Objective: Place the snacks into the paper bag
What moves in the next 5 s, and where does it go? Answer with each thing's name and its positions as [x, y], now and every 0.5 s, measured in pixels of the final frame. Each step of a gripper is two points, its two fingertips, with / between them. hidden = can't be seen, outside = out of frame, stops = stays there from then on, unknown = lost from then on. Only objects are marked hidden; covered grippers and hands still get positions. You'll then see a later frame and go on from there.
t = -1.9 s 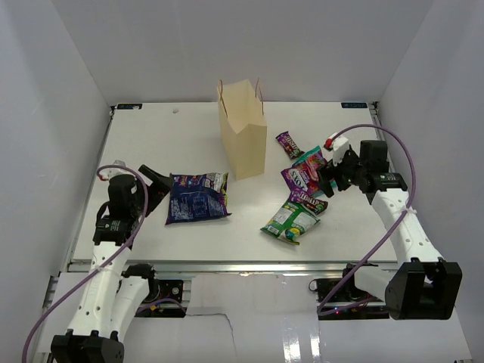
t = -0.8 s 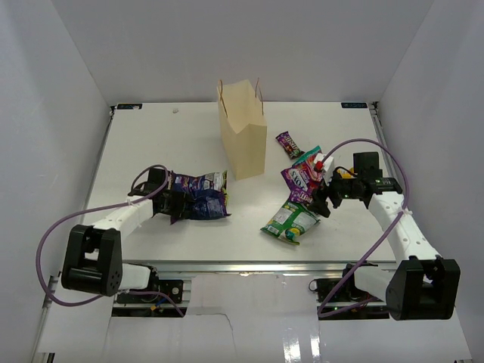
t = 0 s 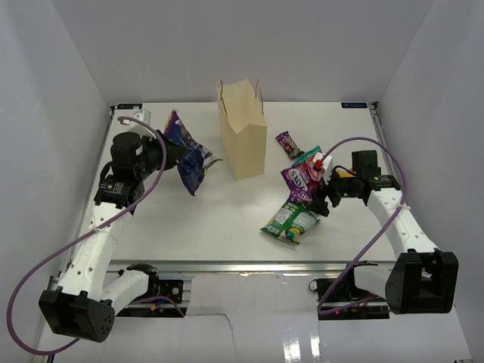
dark blue chip bag: [189, 153] [198, 90] [220, 68] [233, 77] [228, 72] [223, 64] [221, 64] [228, 69] [237, 81] [247, 98] hidden
tan paper bag: [243, 130] [243, 130] [249, 130] [253, 129] stops
robot's left gripper: [183, 149]/[185, 148] [186, 81]/[188, 81] [219, 46]/[221, 46] [222, 63]/[225, 63] [219, 54]/[222, 55] [214, 49]/[217, 49] [211, 47]/[214, 47] [213, 47]/[215, 48] [237, 68]/[239, 69] [239, 73]/[253, 78] [218, 83]/[242, 90]
robot's right gripper: [306, 207]/[316, 188] [306, 207]/[316, 188] [306, 207]/[316, 188] [306, 208]/[315, 190] [306, 208]/[315, 190] [306, 208]/[315, 190] [306, 208]/[315, 190] [306, 208]/[315, 190] [305, 208]/[315, 190] [303, 208]/[312, 190] [302, 182]/[320, 173]

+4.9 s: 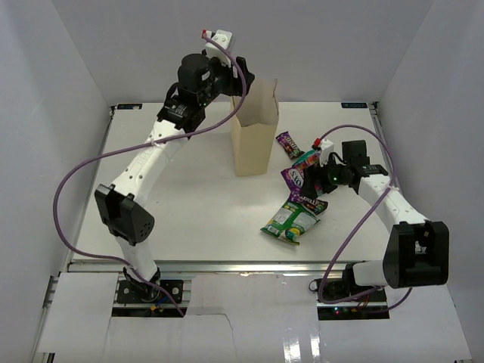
purple Fox's candy bag: [309, 175] [308, 176] [306, 177] [312, 172] [286, 120] [255, 75] [258, 87] [261, 109] [253, 132] stops
green snack bag: [290, 222] [290, 223] [290, 223] [288, 225] [288, 225] [288, 225] [288, 225] [288, 225] [289, 225] [292, 225] [287, 213]
robot's left gripper: [232, 69]/[253, 75] [179, 150]/[202, 153] [204, 198]/[220, 194] [212, 201]/[227, 198] [216, 202]/[230, 199] [214, 200]/[228, 198] [217, 203]/[232, 202] [224, 198]/[239, 199] [260, 202]/[278, 208] [281, 212]/[297, 218] [285, 217]/[286, 218]
robot's right gripper: [300, 192]/[317, 182] [308, 164]/[327, 154] [312, 172]/[322, 167] [321, 163]/[321, 163] [299, 92]/[299, 92] [263, 61]/[263, 61] [269, 77]/[270, 76] [262, 94]/[269, 78] [273, 115]/[287, 91] [310, 202]/[325, 189] [309, 201]/[324, 188]

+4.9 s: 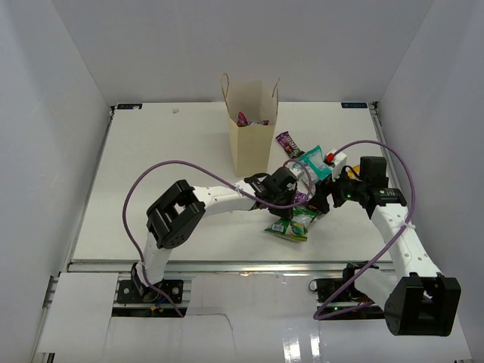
green snack bag: [293, 222] [273, 191] [252, 76] [249, 96] [248, 107] stops
purple M&M's packet: [309, 202] [309, 202] [309, 202] [309, 202] [309, 202] [305, 196] [290, 161] [254, 78] [252, 111] [254, 116] [254, 116]
robot's left gripper: [289, 216]/[290, 217] [270, 180]/[270, 180] [241, 69]/[242, 69] [237, 82]/[260, 83] [212, 95]/[240, 99] [180, 191]/[202, 187] [191, 195]/[211, 190] [194, 198]/[213, 193] [194, 199]/[213, 194] [195, 200]/[214, 196] [197, 200]/[217, 196]
robot's right gripper: [309, 201]/[324, 188] [312, 196]/[328, 183] [314, 195]/[330, 182] [315, 195]/[331, 182] [304, 216]/[314, 199] [307, 204]/[308, 202] [292, 157]/[293, 155] [255, 83]/[257, 81] [249, 104]/[264, 94] [299, 142]/[320, 129] [312, 167]/[331, 160]

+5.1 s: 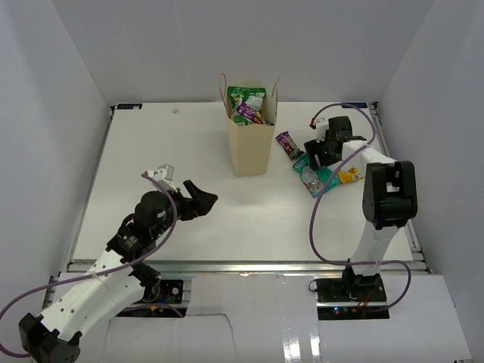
teal snack bag: [316, 172] [318, 173] [289, 133] [239, 75] [248, 101] [250, 110] stops
yellow snack packet: [352, 174] [354, 174] [354, 174] [354, 174] hidden [354, 174] [354, 174] [355, 174] [347, 164] [290, 101] [252, 90]
robot's left gripper: [197, 199]/[216, 196] [197, 202]/[217, 197] [197, 200]/[217, 196] [195, 198]/[214, 194] [195, 200]/[214, 196] [196, 201]/[216, 197] [203, 201]/[222, 197] [208, 200]/[226, 197] stops
robot's right gripper: [312, 167]/[329, 161] [317, 169]/[318, 169] [287, 123]/[288, 122] [242, 67]/[243, 66] [243, 98]/[254, 92] [279, 88]/[301, 67] [346, 169]/[369, 176] [345, 173]/[363, 182] [346, 173]/[349, 175] [290, 108]/[293, 104] [247, 94]/[251, 90]

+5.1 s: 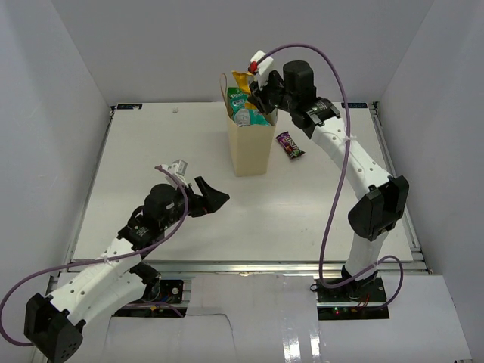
yellow snack packet: [247, 89] [264, 106] [268, 109] stops
purple and brown M&M's packet: [290, 145] [290, 145] [290, 145] [290, 145] [290, 145] [286, 154] [267, 183] [246, 198] [238, 187] [244, 140] [253, 100]
robot's left gripper: [210, 199]/[228, 196] [211, 200]/[229, 197] [212, 201]/[230, 197] [216, 200]/[232, 195] [218, 199]/[232, 189] [220, 202]/[232, 190] [231, 208]/[243, 195] [234, 207]/[244, 196] [236, 201]/[238, 199] [241, 115]/[244, 114] [251, 98]/[255, 98]
robot's right gripper: [249, 97]/[253, 94] [254, 108]/[267, 93] [305, 118]/[320, 109] [291, 151]/[305, 146] [287, 152]/[298, 147] [301, 161]/[302, 161] [279, 208]/[280, 207] [243, 206]/[244, 206] [238, 210]/[240, 203] [279, 182]/[284, 165] [298, 186]/[305, 171]

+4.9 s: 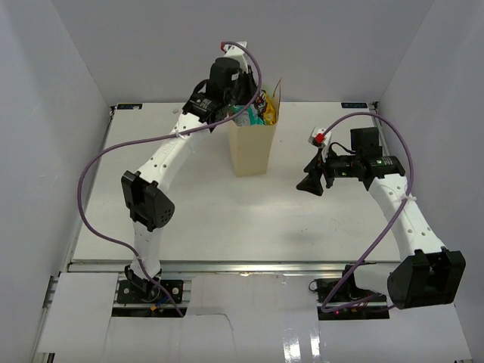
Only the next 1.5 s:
purple and brown M&M's packet: [253, 97] [251, 112] [244, 120] [244, 120]
robot's left gripper: [253, 90]/[257, 90] [241, 102]/[260, 104] [222, 91]/[249, 94] [183, 184]/[205, 182]
robot's right gripper: [296, 186]/[303, 170] [298, 188]/[306, 173] [306, 177]/[320, 164] [319, 159]/[342, 150]

